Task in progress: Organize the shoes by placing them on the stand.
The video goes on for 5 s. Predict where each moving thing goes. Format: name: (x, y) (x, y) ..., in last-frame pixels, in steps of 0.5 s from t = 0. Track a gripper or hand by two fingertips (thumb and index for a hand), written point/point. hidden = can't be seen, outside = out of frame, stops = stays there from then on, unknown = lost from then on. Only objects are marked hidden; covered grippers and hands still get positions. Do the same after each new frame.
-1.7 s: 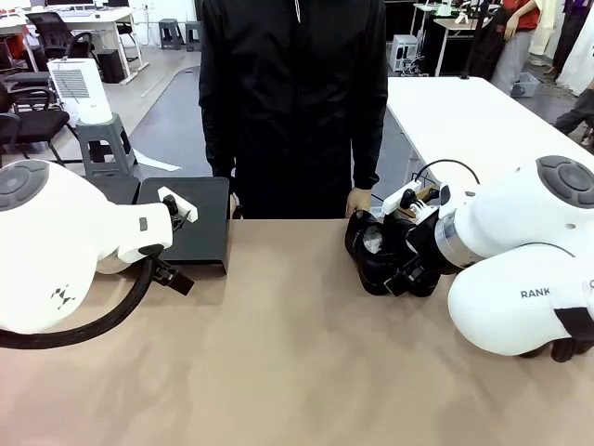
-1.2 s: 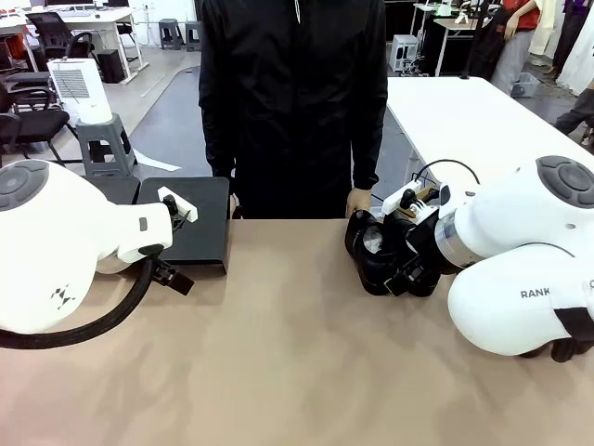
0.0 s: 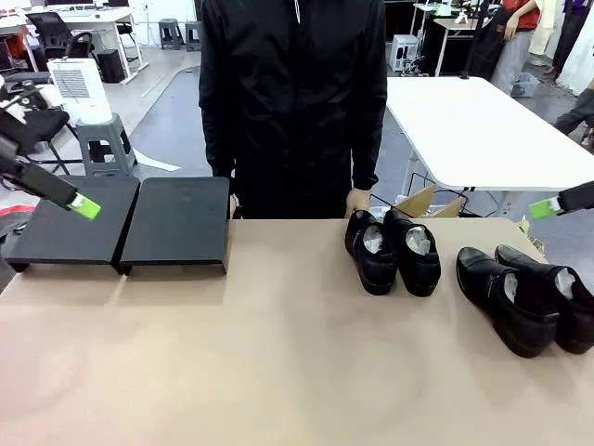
black leather shoe: (371, 253) (371, 253) (371, 253) (371, 253) (370, 252) (369, 252) (367, 250) (359, 212) (347, 148) (337, 117) (314, 108)
hand on the left: (237, 206)/(232, 218) (237, 206)/(232, 218) (237, 206)/(232, 218) (235, 206)/(230, 218) outside outside outside outside outside outside (284, 68)/(299, 61)
hand on the right: (347, 216)/(357, 221) (347, 216)/(357, 221) (347, 216)/(357, 221) (345, 216)/(355, 221) (344, 224)/(367, 225) (342, 232)/(379, 230) (340, 236)/(389, 233) (332, 203)/(376, 193) (321, 150)/(360, 150) (310, 121)/(347, 141) (314, 125)/(311, 133)
robot's right gripper: (557, 211)/(534, 210) (567, 216)/(548, 211) (566, 216)/(546, 211) (569, 217)/(548, 212) (570, 218)/(549, 212) (569, 218)/(549, 212) (570, 218)/(549, 212) (561, 226)/(532, 227) (562, 226)/(528, 230) (557, 247)/(521, 257) (572, 264)/(526, 277)

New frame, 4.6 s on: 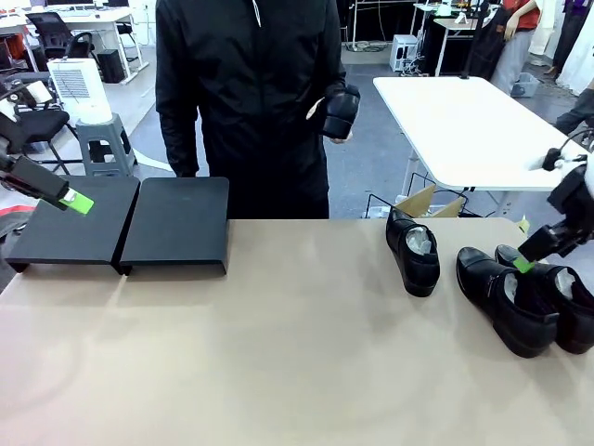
black leather shoe: (508, 302) (508, 302) (508, 302) (508, 302) (508, 302) (507, 302) (507, 302) (507, 300) (504, 294) (492, 281) (479, 267)
black leather shoe: (335, 112) (309, 107) (316, 101) (321, 98) (316, 104) (316, 105) (316, 105) (322, 103) (334, 98) (335, 107) (336, 116)
wooden shoe brush: hidden (287, 84) (298, 78) (305, 73) (301, 69) (301, 73) (302, 77) (307, 84) (315, 92) stops
hand on the left: outside (284, 68)/(299, 61) (294, 66)/(310, 60) (303, 63)/(320, 59) (308, 58)/(330, 59) (307, 59)/(329, 60) (307, 60)/(328, 62) (308, 65)/(326, 66) (312, 73)/(327, 73) (315, 75)/(331, 74) (318, 78)/(335, 75)
hand on the right: (308, 117)/(344, 140) (316, 127)/(303, 131) (327, 118)/(313, 129) (335, 108)/(324, 127) (332, 96)/(336, 123) (335, 102)/(335, 126) (339, 109)/(335, 128) (340, 115)/(329, 127) (336, 120)/(319, 123) (325, 125)/(323, 130) (314, 129)/(328, 137)
robot's right gripper: (558, 253)/(520, 264) (571, 267)/(525, 278) (561, 266)/(523, 274) (552, 281)/(515, 286) (550, 290)/(513, 293) (549, 299)/(512, 300) (539, 304)/(522, 305) (532, 306)/(531, 306) (541, 283)/(539, 283) (558, 263)/(556, 262) (531, 261)/(528, 261)

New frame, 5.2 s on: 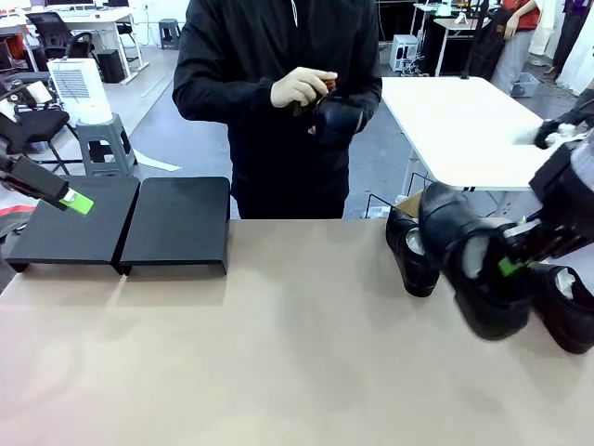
black leather shoe: (474, 262) (399, 342) (347, 356) (337, 362) (333, 365) stops
black leather shoe: (336, 120) (334, 123) (349, 125) (344, 123) (339, 125) (335, 126) (334, 109) (337, 79) (339, 95) (340, 111) (343, 124)
wooden shoe brush: (314, 95) (315, 93) (325, 98) (327, 96) (326, 97) (327, 98) (328, 98) stops
hand on the left: (319, 79)/(337, 75) (317, 74)/(336, 70) (329, 82)/(350, 81) (335, 79)/(356, 78) (335, 81)/(357, 82) (336, 83)/(357, 85) (334, 85)/(355, 93) (328, 89)/(348, 106) (332, 85)/(353, 97) (336, 82)/(358, 87) (339, 80)/(361, 80)
hand on the right: (310, 131)/(329, 139) (303, 120)/(323, 140) (353, 146)/(325, 149) (353, 144)/(326, 151) (355, 141)/(333, 153) (356, 121)/(341, 154) (354, 99)/(340, 142) (353, 93)/(330, 123) (353, 110)/(330, 132) (353, 127)/(330, 141) (354, 141)/(330, 147)
robot's left gripper: (88, 209)/(70, 205) (87, 209)/(70, 205) (87, 209)/(70, 205) (87, 209)/(69, 205) (87, 209)/(69, 205) (87, 209)/(69, 205) (87, 209)/(69, 205) (87, 209)/(69, 205) (87, 209)/(69, 205) (101, 225)/(78, 222) (113, 239)/(85, 233)
robot's right gripper: (509, 269)/(507, 269) (427, 345)/(425, 345) (376, 361)/(375, 360) (355, 376)/(351, 375) (365, 375)/(340, 373) (387, 356)/(338, 350) (389, 358)/(339, 352) (389, 358)/(339, 352) (408, 332)/(358, 325) (561, 292)/(505, 276) (592, 300)/(536, 279)

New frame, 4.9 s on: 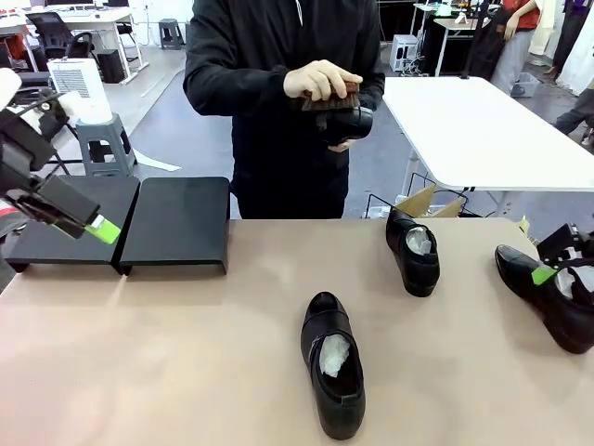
black leather shoe: (333, 365) (333, 365) (333, 365) (333, 365) (333, 365) (333, 365) (333, 365) (333, 365) (333, 365) (334, 365) (320, 352)
black leather shoe: (342, 124) (350, 124) (359, 125) (368, 125) (359, 125) (365, 121) (374, 117) (374, 121) (374, 121) (372, 114) (365, 128)
wooden shoe brush: (331, 96) (332, 98) (332, 101) (332, 103) (338, 99) (339, 102) (335, 99) (333, 104) (330, 107) (296, 104) (245, 99)
hand on the left: (340, 79)/(362, 80) (338, 82)/(360, 82) (337, 85)/(357, 84) (336, 87)/(355, 86) (336, 83)/(355, 80) (332, 89)/(349, 86) (327, 89)/(343, 85) (330, 90)/(348, 88) (329, 93)/(345, 94) (290, 91)/(298, 102) (243, 86)/(245, 102)
hand on the right: (354, 140)/(329, 148) (357, 143)/(330, 146) (360, 146)/(331, 143) (364, 149)/(332, 141) (352, 131)/(325, 128) (362, 113)/(333, 130) (367, 138)/(338, 135) (364, 127)/(345, 145) (364, 117)/(348, 146) (364, 138)/(337, 133) (360, 145)/(340, 144)
robot's left gripper: (112, 236)/(83, 231) (199, 301)/(162, 277) (234, 323)/(189, 296) (396, 417)/(332, 372) (392, 379)/(335, 349) (424, 380)/(360, 360) (407, 372)/(344, 362) (416, 378)/(355, 376) (402, 388)/(350, 385) (381, 387)/(358, 386) (368, 388)/(366, 387)

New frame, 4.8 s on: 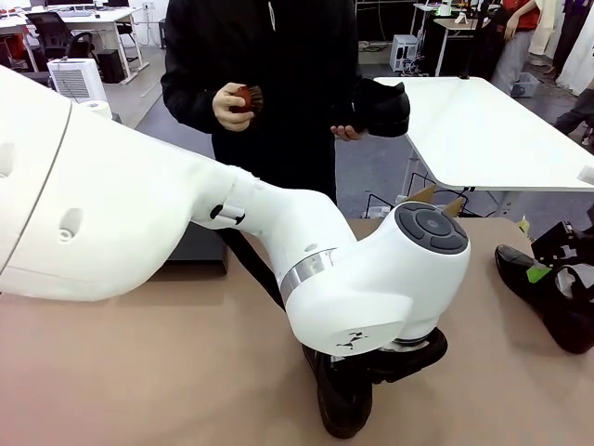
black leather shoe: (336, 364) (297, 332) (257, 301) (232, 281) (172, 246) (163, 200) (169, 204) (157, 197) (157, 197) (148, 204) (148, 208)
black leather shoe: (366, 110) (364, 157) (363, 204) (362, 244) (367, 254) stops
wooden shoe brush: (245, 99) hidden hidden hidden (270, 131) (263, 124) (251, 123) (265, 123) (276, 117) (285, 118) (275, 121)
hand on the left: (243, 86)/(245, 102) outside outside outside (270, 117)/(269, 138) (262, 111)/(262, 132) (249, 111)/(251, 133) (261, 111)/(266, 132) (273, 106)/(278, 126) (281, 106)/(285, 127) (271, 109)/(272, 130)
hand on the right: (361, 134)/(333, 129) (359, 162)/(351, 167) (357, 190)/(369, 205) (355, 215)/(383, 238) (355, 222)/(387, 241) (350, 197)/(370, 207) (334, 200)/(338, 205) (332, 208)/(334, 214) (345, 210)/(351, 215) (389, 208)/(434, 219) (389, 237)/(434, 231)
robot's left gripper: (370, 387)/(364, 387) (369, 385)/(366, 385) (323, 356)/(320, 356) (263, 301)/(260, 301) (196, 273)/(193, 273) (177, 207)/(175, 207) (181, 213)/(179, 213) (168, 209)/(166, 209) (170, 211)/(168, 211) (157, 217)/(156, 217) (159, 226)/(157, 225)

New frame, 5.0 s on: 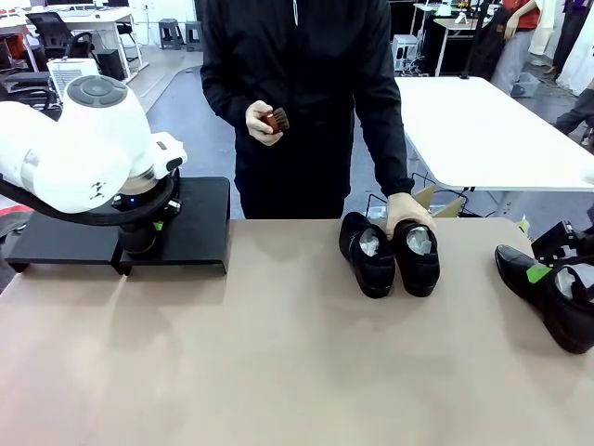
black leather shoe: (413, 253) (423, 217) (391, 176) (360, 135) (337, 110) (327, 111) (331, 111) (335, 111) (339, 111) (340, 117) (336, 130)
wooden shoe brush: (275, 121) (279, 124) (271, 123) (262, 123) (265, 113) (285, 87) (301, 87) (317, 87) (328, 85) (320, 85) (313, 111)
hand on the left: (271, 109)/(272, 130) (276, 111)/(278, 134) (267, 111)/(271, 133) (259, 111)/(263, 132) (263, 99)/(266, 120) (287, 69)/(287, 90) (307, 69)/(305, 88) (328, 69)/(323, 86) (341, 68)/(337, 81) (329, 69)/(337, 75) (329, 93)/(341, 102)
hand on the right: (389, 237)/(434, 231) (394, 202)/(435, 193) (365, 164)/(397, 174) (336, 127)/(358, 154) (322, 112)/(328, 139) (332, 131)/(312, 131) (341, 130)/(321, 134) (349, 128)/(330, 137) (356, 124)/(342, 137) (358, 111)/(362, 129) (355, 119)/(361, 129)
robot's left gripper: (159, 226)/(157, 225) (161, 226)/(155, 225) (170, 217)/(142, 214) (173, 205)/(131, 200) (174, 208)/(133, 203) (176, 194)/(134, 188) (159, 219)/(113, 204) (159, 222)/(113, 207) (124, 289)/(73, 272) (110, 289)/(58, 272) (112, 290)/(61, 272)
robot's right gripper: (590, 297)/(533, 277) (590, 297)/(533, 277) (590, 297)/(533, 277) (590, 298)/(533, 277) (590, 298)/(533, 277) (590, 298)/(533, 277) (590, 298)/(533, 278) (590, 298)/(533, 278) (590, 298)/(533, 278) (585, 296)/(527, 284) (575, 269)/(523, 265)

